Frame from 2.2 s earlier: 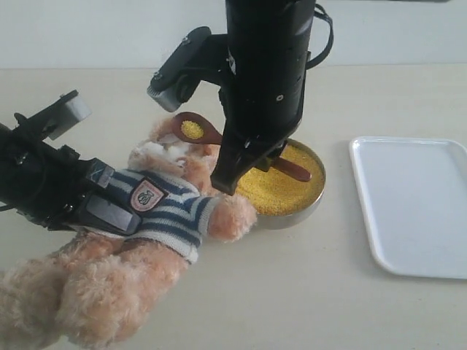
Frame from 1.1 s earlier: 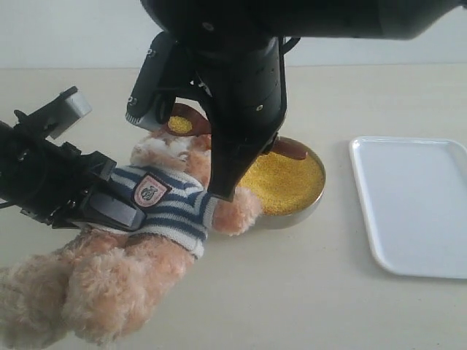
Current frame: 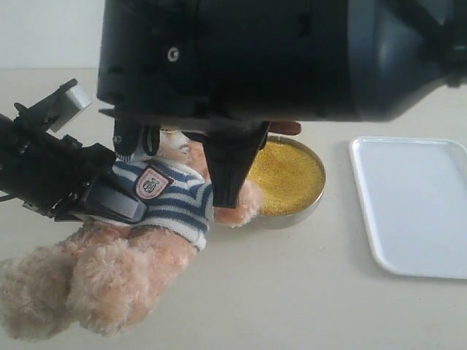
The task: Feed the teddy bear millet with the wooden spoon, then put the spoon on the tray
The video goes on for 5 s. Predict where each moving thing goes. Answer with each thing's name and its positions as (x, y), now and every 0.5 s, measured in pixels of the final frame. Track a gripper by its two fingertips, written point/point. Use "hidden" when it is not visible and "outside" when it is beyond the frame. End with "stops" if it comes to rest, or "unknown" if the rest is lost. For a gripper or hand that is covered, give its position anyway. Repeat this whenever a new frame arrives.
teddy bear in striped sweater: (130, 226) (130, 226) (130, 226) (130, 226) (130, 226) (129, 225) (122, 219) (109, 205) stops
dark wooden spoon: (229, 122) hidden hidden hidden (284, 112) (271, 122) (303, 129) (310, 159) (339, 157) (338, 167) (333, 158)
robot's left gripper: (141, 224)/(151, 221) (141, 224)/(151, 221) (141, 224)/(151, 221) (141, 224)/(151, 221) (141, 225)/(151, 221) (140, 225)/(150, 222) (138, 222)/(148, 218) (113, 206)/(123, 202) stops
robot's right gripper: (252, 132)/(253, 120) (262, 131)/(262, 119) (259, 133)/(259, 121) (273, 135)/(275, 123) (298, 131)/(303, 120) (290, 142)/(296, 132) (330, 143)/(336, 134) (325, 179)/(329, 170) (355, 174)/(359, 165) (356, 185)/(359, 176) (350, 173)/(352, 163)

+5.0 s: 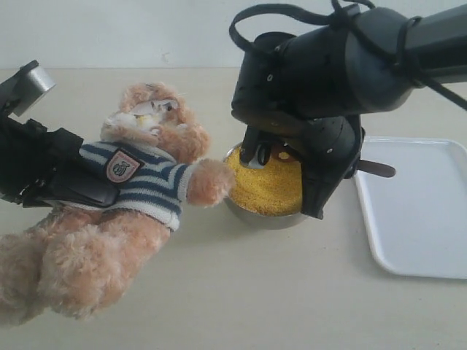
teddy bear in striped sweater: (109, 207) (108, 207) (108, 208) (108, 208) (108, 208) (108, 208) (108, 209) (108, 210) (108, 213) (108, 218) (109, 224)
dark wooden spoon: (333, 158) (326, 169) (319, 179) (312, 190) (312, 194) (310, 192) (315, 187) (319, 182) (317, 175) (288, 162) (260, 149)
robot's left gripper: (112, 208)/(122, 204) (112, 208)/(122, 204) (112, 208)/(122, 205) (112, 208)/(122, 205) (112, 209)/(122, 205) (112, 209)/(122, 205) (112, 209)/(122, 205) (112, 209)/(122, 205) (112, 213)/(122, 210) (111, 218)/(120, 215) (113, 226)/(123, 222)
robot's right gripper: (350, 173)/(352, 163) (334, 166)/(335, 156) (348, 182)/(349, 172) (331, 202)/(332, 191) (331, 207)/(332, 197) (329, 209)/(331, 199) (336, 220)/(340, 210) (337, 210)/(341, 201) (324, 187)/(329, 178) (285, 164)/(291, 156) (272, 166)/(278, 158)

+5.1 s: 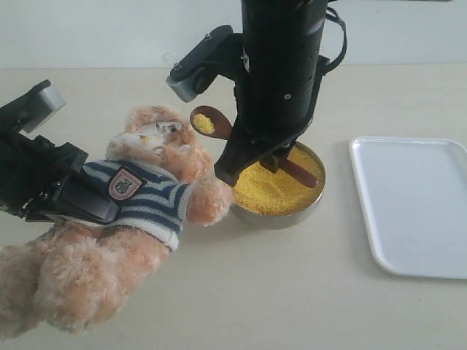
dark wooden spoon: (254, 147) (236, 146) (223, 134) (220, 135) (220, 138) (223, 137) (219, 139) (215, 130) (215, 129) (217, 128) hidden
robot's right gripper: (270, 169)/(276, 161) (256, 178)/(262, 169) (238, 155)/(245, 147) (238, 157)/(245, 149) (235, 160)/(240, 150) (244, 156)/(247, 146) (243, 154)/(245, 143) (238, 141)/(240, 130) (238, 141)/(240, 130) (257, 146)/(257, 135) (266, 149)/(266, 138)

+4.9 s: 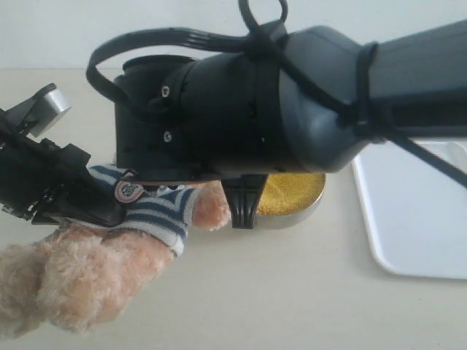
dark wooden spoon: hidden (220, 134) hidden hidden hidden hidden (225, 141) (231, 144) (235, 114) (243, 86) (263, 63)
robot's right gripper: (266, 152)/(266, 141) (245, 142)/(247, 130) (246, 139)/(248, 127) (240, 137)/(241, 124) (238, 133)/(239, 121) (238, 135)/(239, 123) (249, 151)/(251, 139) (255, 159)/(258, 148) (232, 141)/(237, 130) (264, 107)/(272, 99) (278, 93)/(287, 85)

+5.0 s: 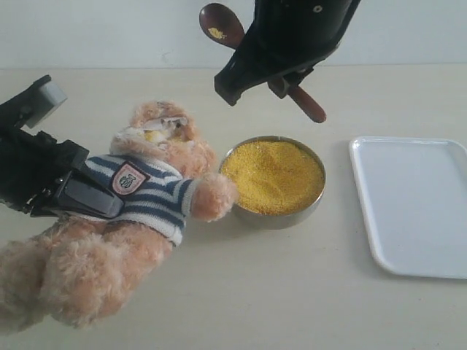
teddy bear in striped sweater: (113, 220) (107, 209) (100, 197) (99, 197) (98, 198) (99, 199) (101, 201) (101, 201) (106, 200) (111, 199) (113, 199)
dark wooden spoon: (263, 63) (306, 78) (366, 120) (398, 152) (431, 184) (421, 192) (411, 200) (407, 203) (405, 203) stops
robot's left gripper: (118, 218)/(127, 215) (109, 208)/(118, 204) (99, 199)/(108, 195) (93, 186)/(103, 182) (97, 202)/(108, 197) (96, 202)/(106, 198) (96, 210)/(106, 206) (99, 210)/(109, 206) (100, 211)/(110, 207) (92, 216)/(120, 205) (90, 216)/(127, 200)
robot's right gripper: (278, 93)/(287, 85) (317, 83)/(327, 78) (371, 142)/(381, 138) (416, 186)/(426, 184) (432, 205)/(441, 204) (421, 212)/(430, 211) (411, 225)/(420, 224) (408, 224)/(417, 223) (407, 223)/(416, 222) (400, 223)/(424, 221) (400, 223)/(424, 221)

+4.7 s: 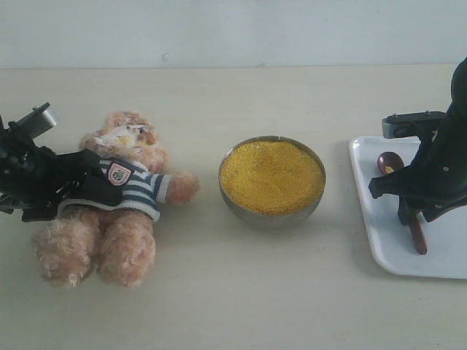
teddy bear in striped sweater: (113, 199) (114, 199) (112, 198) (102, 200) (85, 204) stops
robot's left gripper: (89, 219)/(127, 203) (88, 206)/(125, 190) (78, 191)/(120, 176) (65, 158)/(100, 148) (47, 105)/(50, 104) (24, 76)/(26, 76) (42, 101)/(44, 101) (54, 131)/(57, 131) (54, 131)/(57, 130) (54, 131)/(57, 130) outside
robot's right gripper: (400, 223)/(424, 221) (400, 223)/(424, 221) (393, 222)/(432, 220) (416, 173)/(428, 172) (436, 81)/(436, 81) (452, 59)/(452, 59) (432, 101)/(432, 101) (388, 183)/(424, 182) (397, 221)/(422, 220) (395, 225)/(420, 224) (434, 145)/(434, 145)

